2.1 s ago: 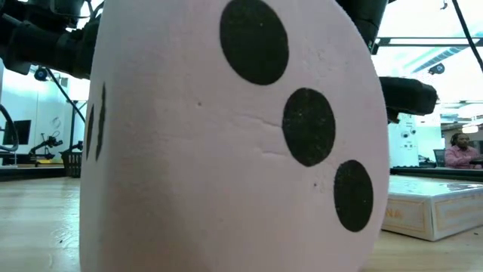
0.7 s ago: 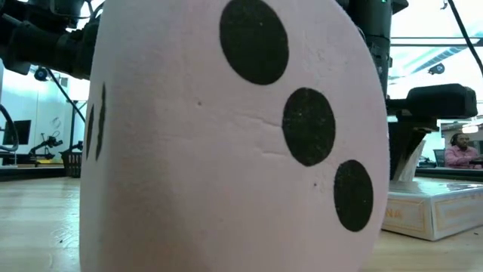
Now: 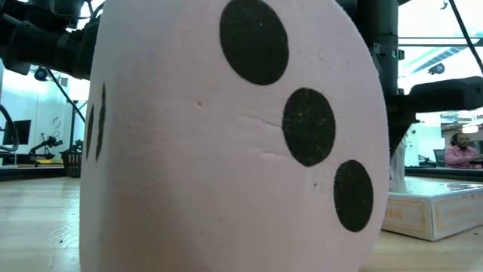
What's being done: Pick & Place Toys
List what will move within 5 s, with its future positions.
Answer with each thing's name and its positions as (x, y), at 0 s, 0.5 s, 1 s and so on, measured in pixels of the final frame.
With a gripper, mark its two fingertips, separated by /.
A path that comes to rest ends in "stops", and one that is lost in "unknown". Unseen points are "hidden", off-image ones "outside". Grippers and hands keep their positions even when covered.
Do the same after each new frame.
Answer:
left gripper: (177, 83)/(162, 86) (177, 82)/(162, 85) (173, 77)/(156, 80) (164, 85)/(143, 88) (183, 77)/(161, 80) (204, 66)/(184, 70) (214, 64)/(204, 67) (215, 64)/(210, 67) (215, 64)/(210, 67) (200, 72)/(195, 75) (157, 90)/(151, 93)
right gripper: (381, 170)/(374, 168) (293, 94)/(289, 94) (288, 55)/(284, 57) (288, 46)/(284, 49) (257, 51)/(254, 54) (237, 56)/(234, 59) (234, 57)/(231, 60) (235, 56)/(230, 60) (237, 55)/(229, 61) (250, 52)/(239, 59) (292, 47)/(278, 53)

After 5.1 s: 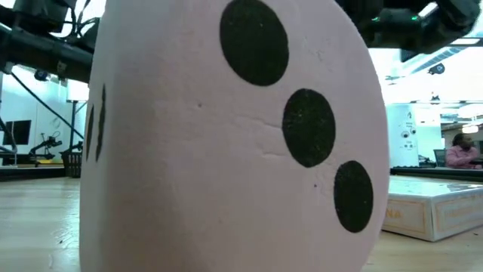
left gripper: (147, 94)/(141, 97) (120, 130)/(114, 131) (114, 144)/(108, 146) (110, 153)/(99, 155) (115, 151)/(98, 153) (134, 126)/(115, 129) (161, 90)/(143, 94) (170, 83)/(153, 87) stops
right gripper: (302, 45)/(287, 51) (321, 50)/(306, 56) (325, 54)/(309, 60) (325, 54)/(309, 60) (325, 54)/(309, 60) (326, 67)/(311, 73) (336, 108)/(315, 109) (364, 167)/(328, 162) (352, 180)/(326, 175) (322, 165)/(309, 161) (314, 161)/(301, 157)

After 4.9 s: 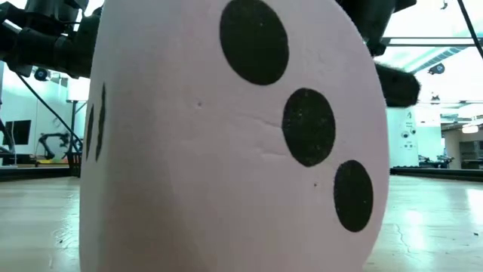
right gripper: (309, 159)/(298, 155) (331, 170)/(312, 165) (352, 181)/(326, 176) (374, 193)/(340, 187) (348, 180)/(327, 175) (343, 175)/(325, 170) (349, 180)/(331, 174) (354, 183)/(335, 177) (340, 163)/(324, 159) (348, 171)/(330, 167) (353, 178)/(336, 174)

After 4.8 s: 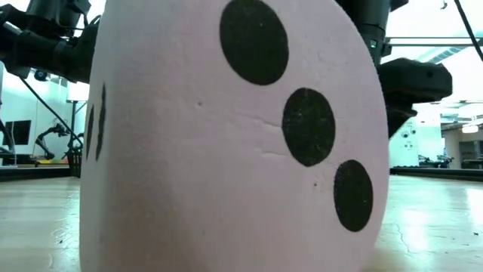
left gripper: (170, 92)/(153, 96) (170, 92)/(153, 96) (170, 94)/(153, 98) (170, 94)/(153, 98) (182, 67)/(163, 72) (191, 48)/(172, 53) (211, 48)/(195, 53) (225, 54)/(213, 58) (230, 57)/(221, 60) (229, 57)/(222, 60) (215, 63)/(209, 66)
right gripper: (355, 178)/(336, 174) (351, 179)/(336, 175) (343, 181)/(336, 178) (312, 159)/(304, 157) (272, 113)/(266, 112) (246, 75)/(240, 76) (235, 62)/(230, 64) (234, 60)/(229, 63) (234, 60)/(229, 63) (235, 60)/(229, 63) (242, 51)/(234, 57)

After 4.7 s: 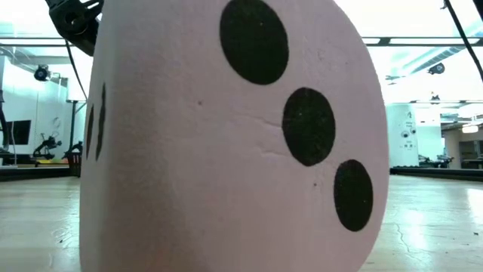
left gripper: (228, 57)/(222, 60) (207, 67)/(200, 70) (186, 77)/(179, 80) (162, 93)/(155, 96) (144, 113)/(137, 116) (136, 125)/(129, 128) (124, 138)/(116, 141) (114, 148)/(102, 151) (119, 146)/(102, 150) (135, 131)/(116, 135) (165, 86)/(144, 91)
right gripper: (235, 59)/(229, 63) (246, 46)/(238, 52) (258, 34)/(247, 41) (287, 19)/(275, 26) (316, 8)/(303, 19) stops

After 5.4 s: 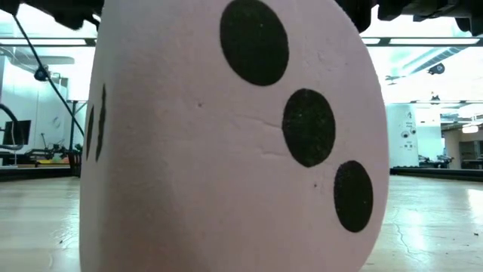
pink foam die: (235, 134) (235, 134) (235, 134) (235, 134) (241, 135) (272, 140) (294, 137) (300, 131) (304, 52) (282, 14) (269, 51)
left gripper: (177, 38)/(151, 44) (152, 60)/(176, 45) (142, 61)/(195, 43) (135, 58)/(212, 39) (137, 63)/(222, 42) (162, 92)/(238, 64) (211, 91)/(253, 64) (239, 98)/(257, 78) (251, 21)/(268, 9) (244, 3)/(255, 0) (245, 43)/(251, 42)
right gripper: (317, 6)/(303, 23) (317, 6)/(303, 24) (316, 5)/(303, 25) (314, 4)/(303, 27) (314, 3)/(303, 27) (314, 3)/(303, 27) (314, 4)/(303, 28) (315, 6)/(302, 30) (321, 0)/(309, 15) (332, 0)/(317, 0) (331, 0)/(318, 16)

